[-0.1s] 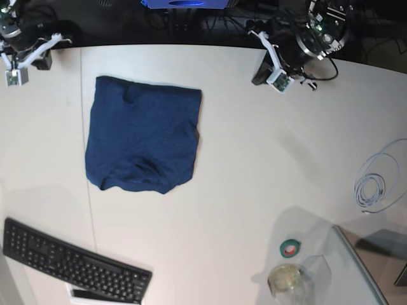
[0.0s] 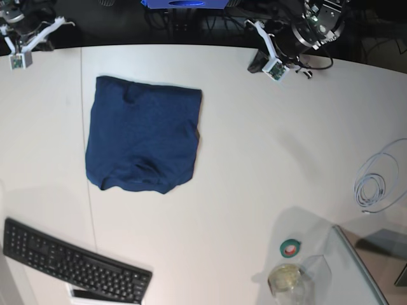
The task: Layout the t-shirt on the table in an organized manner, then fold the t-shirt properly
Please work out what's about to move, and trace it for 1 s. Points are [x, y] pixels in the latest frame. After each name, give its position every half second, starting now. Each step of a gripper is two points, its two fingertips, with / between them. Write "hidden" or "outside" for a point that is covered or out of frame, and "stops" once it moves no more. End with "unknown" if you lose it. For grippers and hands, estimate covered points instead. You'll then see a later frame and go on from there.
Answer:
robot's left gripper: [251, 68]/[250, 68] outside outside
robot's right gripper: [50, 54]/[49, 54] outside outside

